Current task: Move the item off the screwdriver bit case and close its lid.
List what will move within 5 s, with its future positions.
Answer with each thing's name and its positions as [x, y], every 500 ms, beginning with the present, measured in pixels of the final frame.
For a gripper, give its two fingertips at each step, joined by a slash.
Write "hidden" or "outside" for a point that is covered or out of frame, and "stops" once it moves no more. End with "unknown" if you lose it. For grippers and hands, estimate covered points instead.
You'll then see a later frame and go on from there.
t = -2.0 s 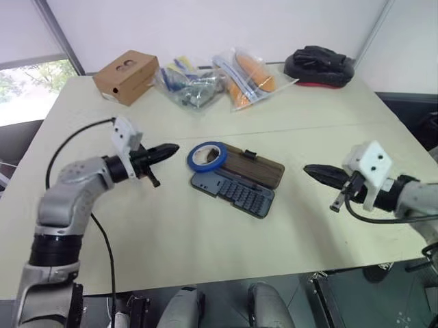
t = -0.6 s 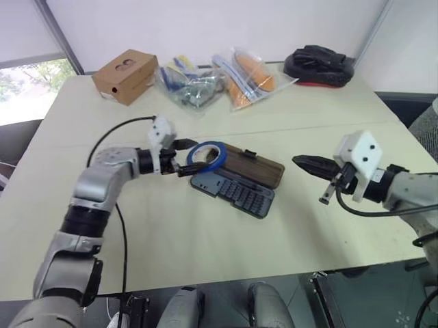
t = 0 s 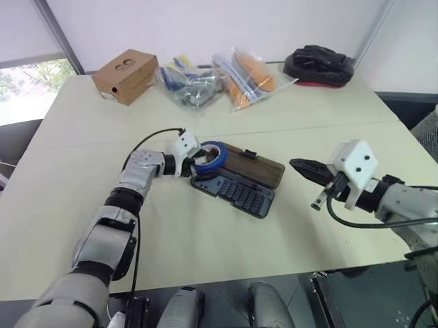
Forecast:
blue tape roll: [207, 156] [200, 148] [197, 153] [194, 158] [194, 162] [194, 161] [197, 158] [174, 153] [90, 156] [70, 183] [69, 184]
screwdriver bit case with tinted lid: [237, 180] [237, 159] [235, 165] [233, 170] [230, 174] stops
left gripper: [211, 152]/[220, 173] [210, 145]/[217, 161] [206, 152]/[214, 167] [203, 159]/[211, 173] [205, 159]/[217, 182] [205, 157]/[219, 176] [209, 159]/[217, 168] [184, 155]/[190, 160] [93, 149]/[99, 154] [83, 172]/[91, 177] [128, 158]/[141, 168]
right gripper: [289, 161]/[289, 163] [290, 162]/[290, 164] [287, 162]/[287, 164] [284, 162]/[284, 164] [284, 163]/[284, 165] [283, 163]/[283, 165] [283, 164]/[283, 166] [280, 165]/[280, 167] [273, 168]/[273, 170] [269, 166]/[268, 170] [276, 154]/[267, 165]

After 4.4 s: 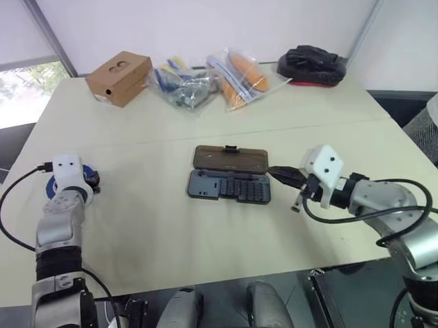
blue tape roll: [70, 183] [69, 184] [68, 185] [68, 185] [68, 185] [68, 185] [68, 185] [66, 186] [64, 187] stops
screwdriver bit case with tinted lid: [230, 174] [229, 174] [229, 174] [229, 174] [229, 174] [240, 186] [242, 193] [238, 197] [234, 201] [229, 206] [231, 208]
left gripper: [75, 174]/[81, 178] [119, 161]/[131, 170] [163, 147]/[181, 161] [183, 142]/[203, 157] [184, 145]/[204, 161] [184, 145]/[203, 160] [182, 141]/[202, 156] [181, 140]/[202, 156] [181, 140]/[202, 155] [181, 139]/[202, 155] [185, 141]/[204, 158]
right gripper: [268, 169]/[268, 171] [275, 156]/[267, 166] [282, 144]/[267, 162] [279, 140]/[260, 160] [269, 147]/[254, 161] [263, 155]/[258, 160] [265, 160]/[263, 163] [264, 164]/[261, 167] [261, 167]/[258, 171] [258, 171]/[255, 174] [264, 169]/[255, 174]

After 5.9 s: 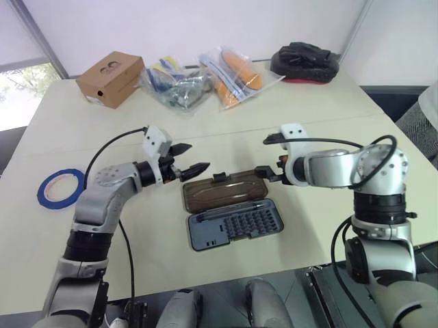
left gripper: [192, 146]/[210, 163] [210, 167]/[218, 195] [210, 215]/[211, 225] [212, 235]/[211, 237] [216, 234]/[215, 237] [217, 233]/[216, 236] [215, 231]/[214, 234] [213, 229]/[213, 232] [213, 225]/[212, 228] [212, 221]/[211, 224] [210, 217]/[209, 220]
right gripper: [276, 163]/[255, 171] [281, 136]/[253, 143] [277, 142]/[251, 151] [273, 147]/[248, 161] [258, 144]/[242, 165] [243, 153]/[233, 175] [238, 161]/[232, 176] [234, 169]/[230, 176] stops

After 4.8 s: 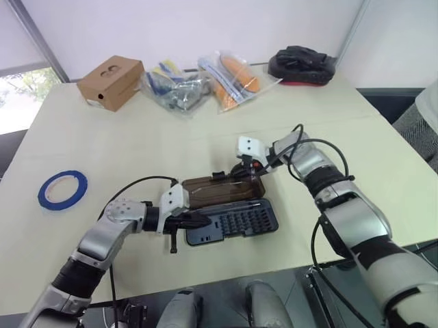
blue tape roll: [62, 190] [64, 191] [64, 189] [64, 189] [64, 189] [65, 189] [66, 188] [70, 185] stops
screwdriver bit case with tinted lid: [228, 207] [222, 205] [224, 196] [224, 190] [224, 189] [227, 195] [229, 200] [233, 204] stops
left gripper: [211, 220]/[211, 223] [207, 213]/[207, 215] [197, 161]/[197, 163] [185, 147]/[185, 149] [201, 167]/[201, 169] [203, 172]/[203, 174] [206, 178]/[206, 180] [211, 203]/[210, 206] [224, 205]/[224, 207] [231, 178]/[230, 180] [236, 182]/[236, 184]
right gripper: [231, 171]/[228, 176] [231, 172]/[229, 176] [233, 163]/[231, 167] [233, 153]/[233, 158] [233, 148]/[231, 161] [257, 136]/[250, 159] [281, 125]/[269, 156] [284, 139]/[272, 172] [260, 188]/[257, 219] [241, 208]/[236, 223] [228, 219]/[228, 221]

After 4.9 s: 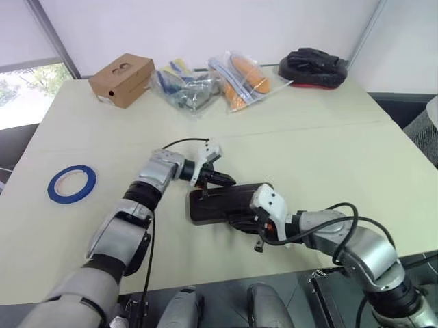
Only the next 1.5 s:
left gripper: [236, 182]/[235, 184] [237, 182]/[237, 184] [235, 184]/[234, 187] [229, 170]/[229, 172]
right gripper: [229, 219]/[229, 222] [225, 215]/[225, 218] [228, 218]/[228, 221] [248, 230]/[248, 232]

